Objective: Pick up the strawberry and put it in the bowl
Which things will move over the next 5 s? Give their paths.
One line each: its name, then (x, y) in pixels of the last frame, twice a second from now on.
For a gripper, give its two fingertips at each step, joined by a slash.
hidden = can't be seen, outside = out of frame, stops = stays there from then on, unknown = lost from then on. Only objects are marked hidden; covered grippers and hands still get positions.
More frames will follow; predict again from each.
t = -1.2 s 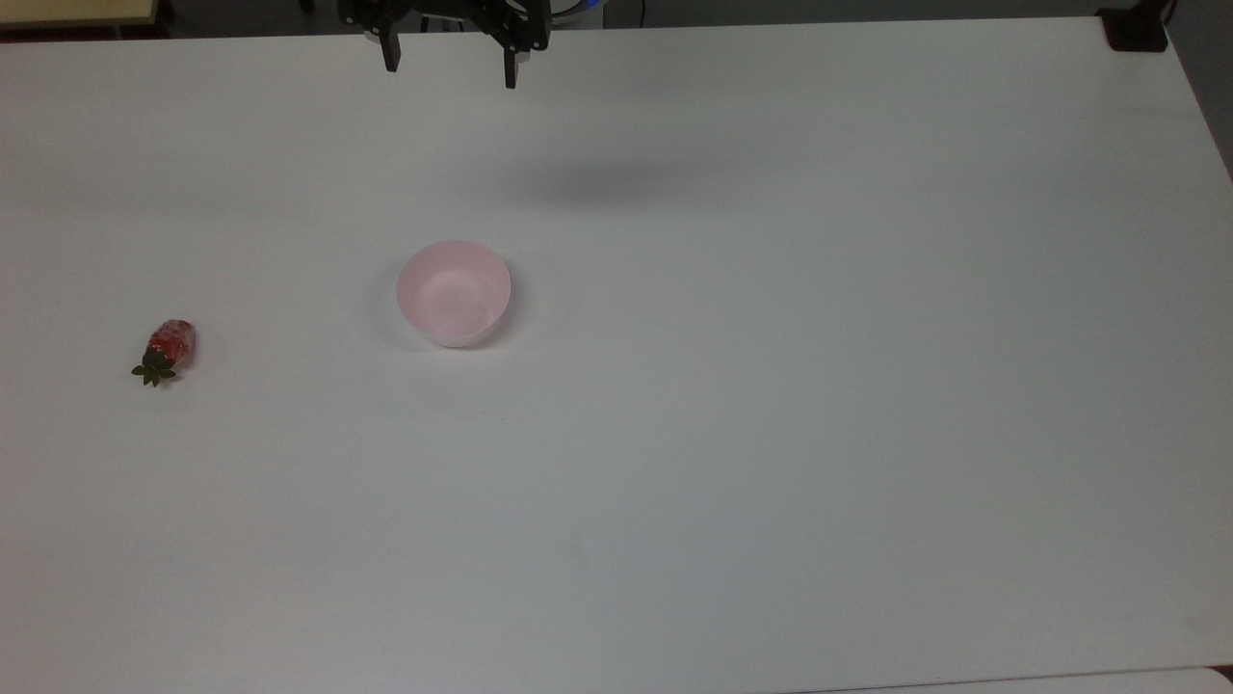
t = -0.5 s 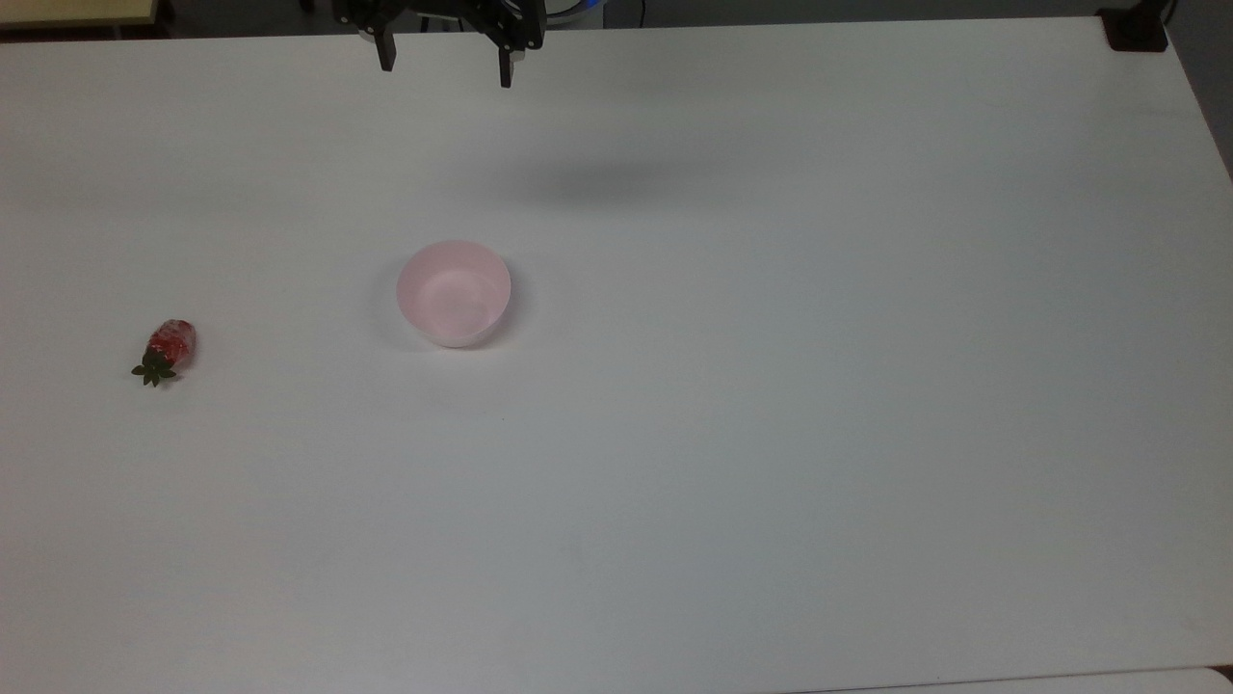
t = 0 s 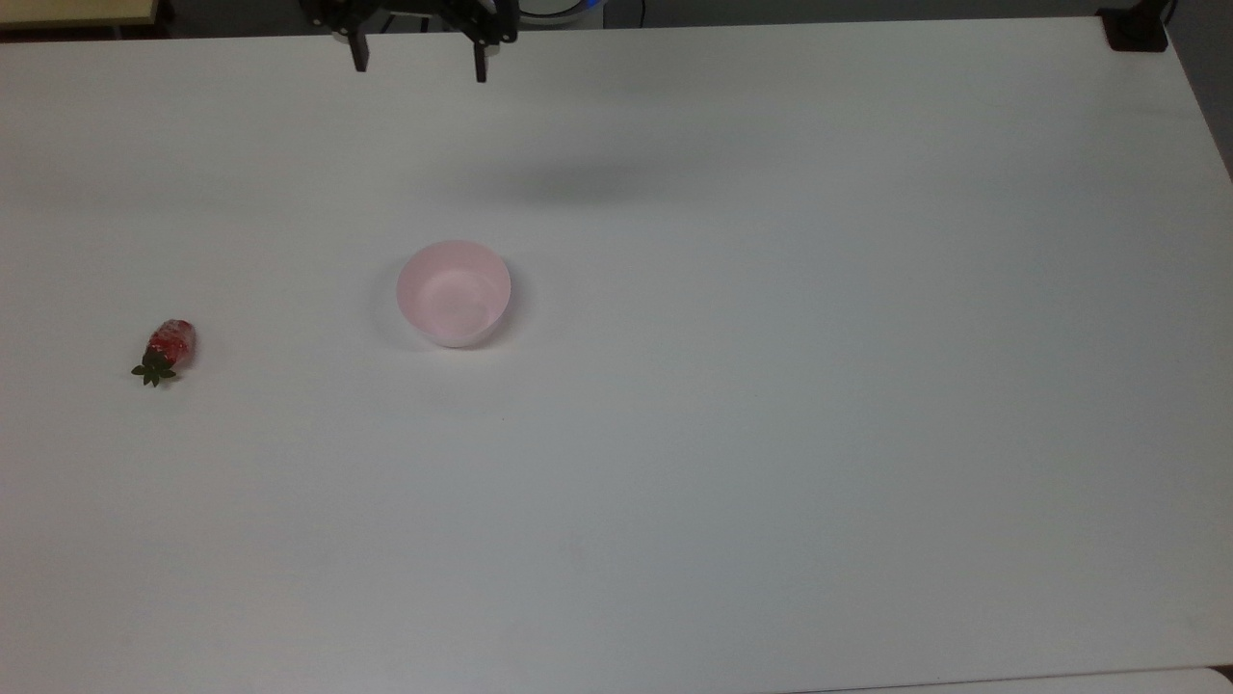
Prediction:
red strawberry: (168, 351) (168, 351) (168, 351) (168, 351) (171, 352) (190, 357) (268, 330) (403, 278) (453, 285) (484, 293) (484, 293)
gripper: (366, 61)/(474, 70) (241, 75)/(351, 86) (158, 213)/(253, 234) (146, 292)/(233, 315) (153, 335)/(233, 359) (165, 360)/(200, 372) (267, 345)/(289, 349) (409, 280)/(429, 280) (432, 289)/(461, 290) (406, 279)/(491, 286) (359, 107)/(460, 125)

